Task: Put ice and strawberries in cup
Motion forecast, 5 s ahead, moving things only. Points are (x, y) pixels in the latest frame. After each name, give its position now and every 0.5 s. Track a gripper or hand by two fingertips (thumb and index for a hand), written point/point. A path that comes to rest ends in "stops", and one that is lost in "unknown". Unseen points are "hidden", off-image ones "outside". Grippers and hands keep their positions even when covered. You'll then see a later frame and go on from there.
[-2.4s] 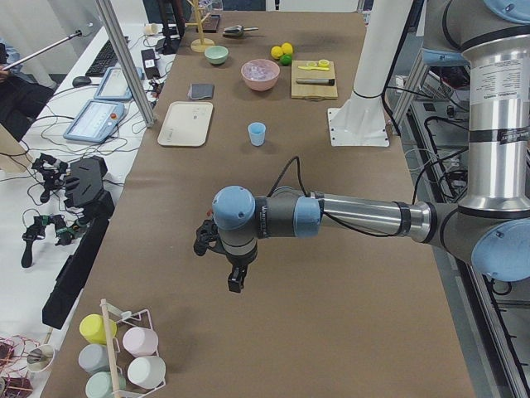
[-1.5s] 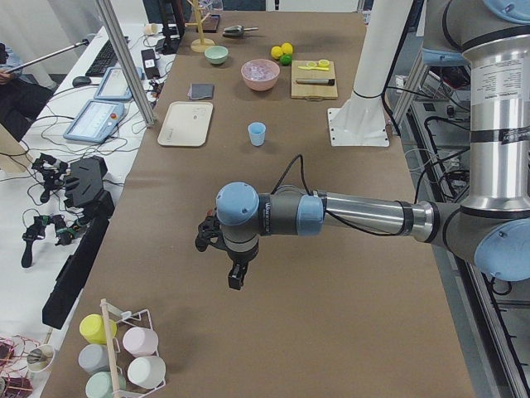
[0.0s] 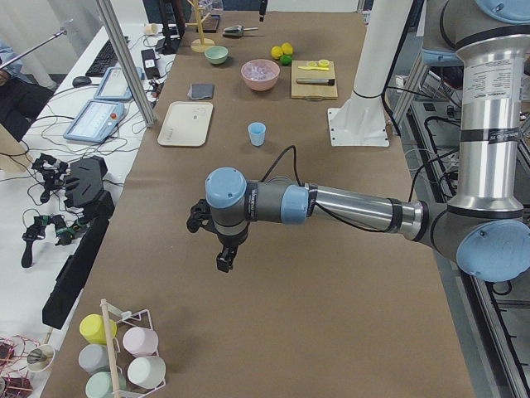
clear ice cube: hidden hidden hidden hidden hidden hidden hidden hidden hidden (251, 92) (253, 106)
human hand on the left: (5, 75)/(7, 79) (14, 81)/(13, 89) stops
robot's right gripper: (261, 21)/(262, 14) (255, 47)/(260, 39) (260, 65)/(263, 56) (268, 75)/(270, 66) (270, 79)/(271, 69) (270, 79)/(270, 70) (270, 79)/(270, 73) (266, 73)/(266, 70) (257, 75)/(258, 73) (248, 97)/(250, 94) (253, 120)/(255, 117)

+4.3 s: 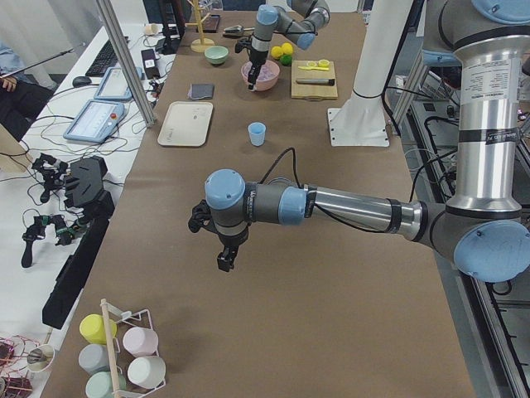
clear ice cube: (251, 88) (252, 102) (254, 115) (255, 125) hidden hidden hidden hidden hidden hidden hidden
robot's right gripper: (250, 89)/(252, 86) (250, 115)/(252, 112) (256, 125)/(259, 121) (249, 121)/(257, 110) (248, 97)/(252, 87) (248, 82)/(251, 73) (252, 75)/(253, 67) (254, 76)/(255, 69) stops

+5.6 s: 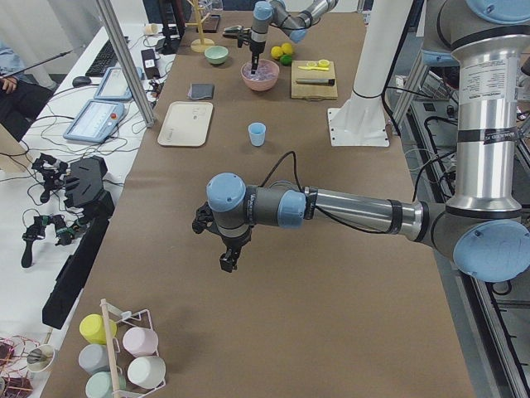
clear ice cube: (253, 73) (250, 74) (251, 85) (254, 102) (257, 119) hidden hidden hidden hidden hidden hidden
robot's right gripper: (251, 74)/(252, 71) (248, 74)/(249, 72) (254, 91)/(256, 88) (259, 117)/(262, 113) (259, 124)/(262, 121) (250, 123)/(258, 113) (246, 106)/(253, 96) (249, 86)/(252, 77) (251, 76)/(250, 65) (253, 78)/(250, 68) (256, 82)/(253, 72)

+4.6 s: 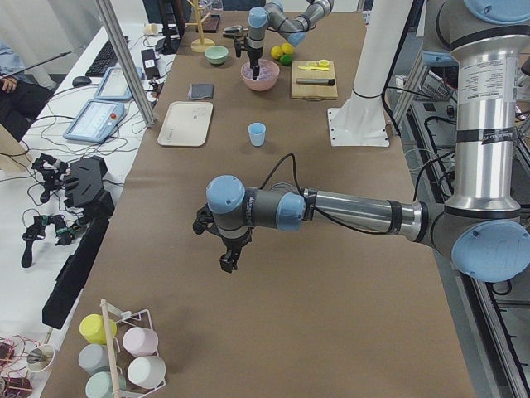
clear ice cube: hidden hidden hidden hidden (258, 78) (256, 77) (254, 89) (251, 102) (250, 109) hidden hidden
robot's left gripper: (234, 268)/(247, 243) (234, 268)/(248, 242) (234, 267)/(248, 242) (234, 267)/(248, 242) (234, 267)/(248, 241) (234, 267)/(248, 241) (234, 266)/(247, 241) (233, 265)/(246, 240) (229, 249)/(240, 223) (229, 226)/(238, 199) (224, 223)/(234, 197)
robot's right gripper: (254, 80)/(251, 69) (256, 81)/(253, 72) (256, 81)/(253, 72) (256, 81)/(254, 73) (256, 79)/(255, 76) (253, 76)/(253, 73) (252, 83)/(253, 80) (248, 104)/(249, 101) (254, 115)/(255, 112) (256, 119)/(258, 117) (253, 124)/(255, 122)

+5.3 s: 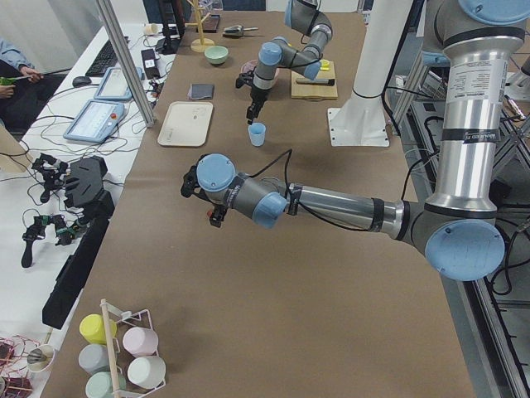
robot's left gripper: (221, 220)/(231, 194) (211, 210)/(225, 190) (201, 210)/(215, 192) (200, 213)/(212, 197) (202, 219)/(214, 204) (206, 219)/(214, 210) (210, 198)/(214, 192) (233, 155)/(235, 149) (248, 127)/(249, 120) (250, 127)/(252, 112) (244, 139)/(247, 119)
robot's right gripper: (250, 124)/(254, 119) (242, 112)/(250, 102) (241, 83)/(247, 73) (242, 57)/(243, 46) (243, 52)/(243, 43) (243, 51)/(243, 42) (243, 51)/(243, 42) (243, 51)/(243, 42) (244, 51)/(244, 42) (245, 44)/(245, 35) (252, 28)/(251, 19)

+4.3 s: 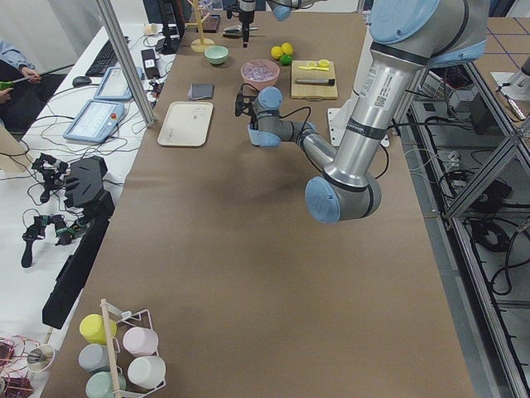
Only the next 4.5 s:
robot's left gripper: (251, 123)/(252, 115) (248, 133)/(251, 114) (230, 161)/(236, 141) (207, 204)/(219, 183) (192, 251)/(211, 228) (204, 297)/(223, 271) (210, 308)/(227, 280) (223, 319)/(238, 290) (227, 324)/(242, 294) (227, 324)/(242, 294)
robot's right gripper: (244, 48)/(244, 39) (248, 33)/(248, 24) (262, 19)/(261, 10) (265, 12)/(266, 3) stops

